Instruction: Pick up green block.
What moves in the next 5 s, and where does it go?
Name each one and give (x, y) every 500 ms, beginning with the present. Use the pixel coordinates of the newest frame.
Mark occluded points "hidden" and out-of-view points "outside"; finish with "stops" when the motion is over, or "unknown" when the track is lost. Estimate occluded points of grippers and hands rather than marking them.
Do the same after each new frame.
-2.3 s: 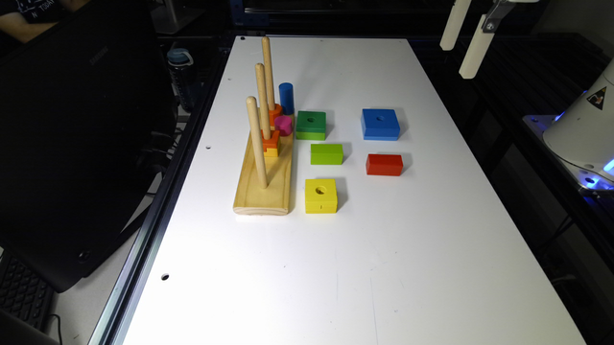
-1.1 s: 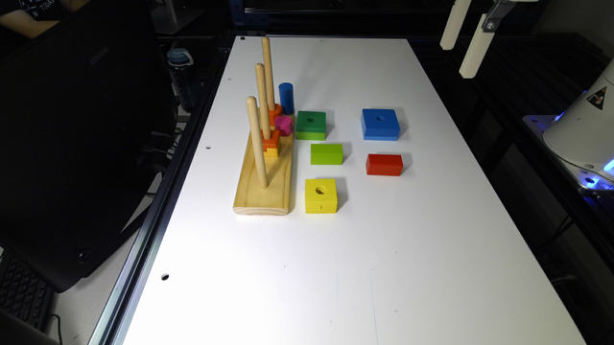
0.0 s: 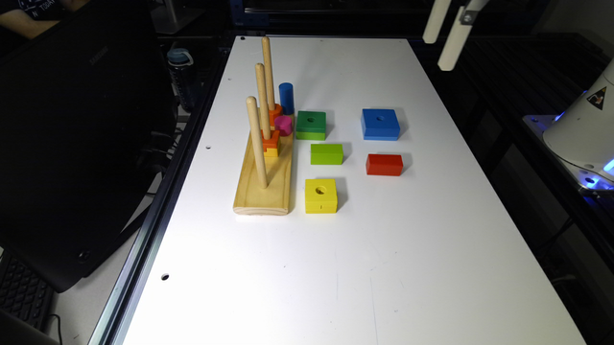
gripper: (439, 51) (407, 53) (399, 46) (382, 47) (369, 46) (353, 43) (348, 41) (332, 40) (332, 45) (329, 56) (328, 65)

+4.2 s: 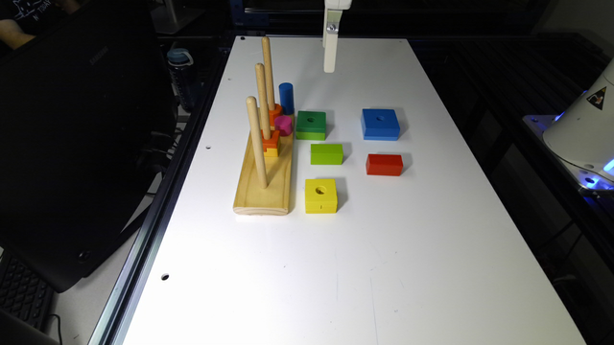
gripper: (330, 55) (330, 60) (328, 65) (327, 75) (326, 82) (325, 87) (324, 97) (321, 100) (319, 110) (318, 110) (317, 117)

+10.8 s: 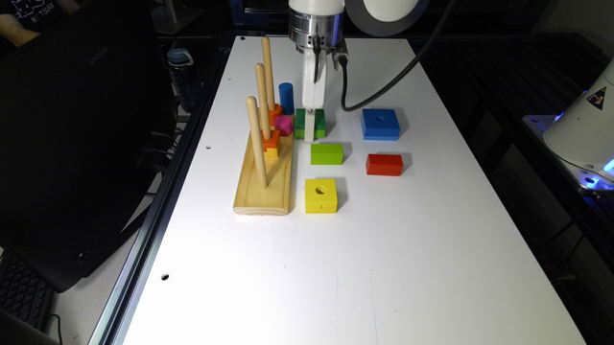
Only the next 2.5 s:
green square block with hole: (310, 123) (309, 111) (312, 96) (314, 80) (316, 61) (320, 41)
gripper: (311, 127) (311, 119) (314, 101) (314, 83) (317, 63) (320, 42)

